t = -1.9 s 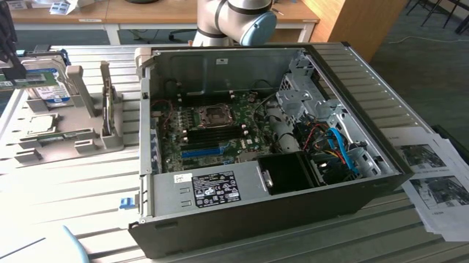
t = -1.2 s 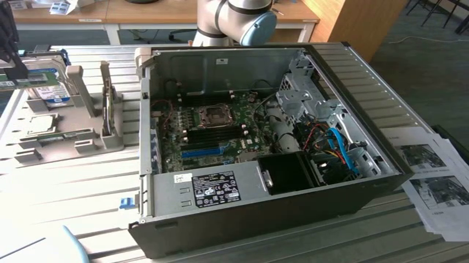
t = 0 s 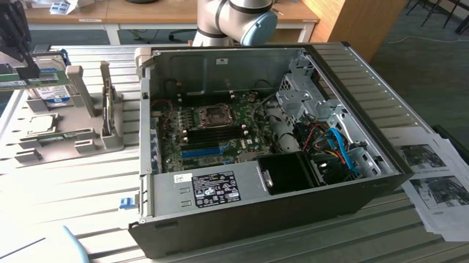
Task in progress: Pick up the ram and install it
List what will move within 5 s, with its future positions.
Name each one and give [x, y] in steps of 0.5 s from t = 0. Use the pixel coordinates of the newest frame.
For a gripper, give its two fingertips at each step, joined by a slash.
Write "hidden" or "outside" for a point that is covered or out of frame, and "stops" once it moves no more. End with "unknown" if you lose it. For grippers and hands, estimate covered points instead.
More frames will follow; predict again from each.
green RAM stick: [18, 80] [24, 80] [30, 80] [36, 80] [43, 79] [50, 79] [57, 79] [65, 78] [71, 78] [77, 78] [86, 78]
black robot gripper: [29, 78]/[31, 75] [36, 78]/[37, 75] [42, 77]/[44, 75] [49, 77]/[51, 75] [56, 77]/[58, 74] [64, 77]/[65, 74] [71, 76]/[72, 74] [78, 76]/[79, 73] [85, 76]/[86, 73] [91, 75]/[92, 72] [99, 75]/[100, 72]

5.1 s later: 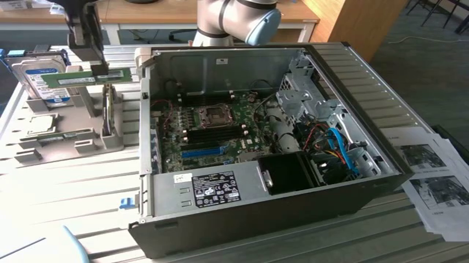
green RAM stick: [87, 77] [94, 77] [100, 77] [108, 77] [114, 76] [121, 76] [127, 76] [134, 76] [141, 75] [149, 75] [157, 75]
black robot gripper: [100, 75]/[101, 72] [107, 75]/[108, 72] [113, 74]/[114, 71] [121, 74]/[122, 71] [127, 74]/[128, 71] [133, 74]/[134, 71] [139, 73]/[140, 70] [147, 73]/[147, 70] [154, 73]/[155, 70] [162, 72]/[162, 69] [170, 72]/[170, 69]

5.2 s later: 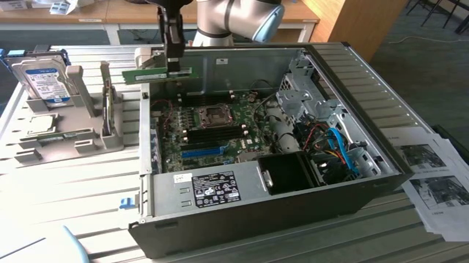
green RAM stick: [160, 75] [169, 74] [178, 74] [184, 74] [191, 73] [197, 73] [202, 73] [205, 72] stops
black robot gripper: [174, 72]/[174, 69] [183, 71]/[183, 68] [191, 71]/[191, 68] [197, 71]/[197, 68] [204, 70]/[204, 68] [211, 70]/[211, 67] [216, 70]/[216, 67] [219, 70]/[219, 67] stops

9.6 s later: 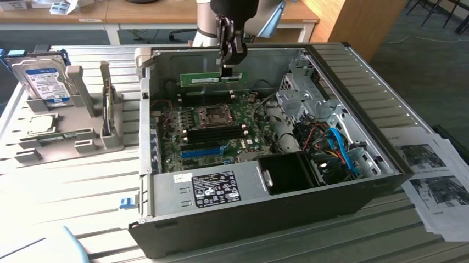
green RAM stick: [213, 78] [213, 81] [213, 85] [213, 88] [212, 91] [212, 93] [212, 96] stops
black robot gripper: [227, 76]/[227, 73] [227, 79]/[227, 76] [226, 82]/[226, 80] [226, 86]/[226, 83] [226, 89]/[226, 86] [225, 92]/[225, 89] [225, 95]/[225, 92] stops

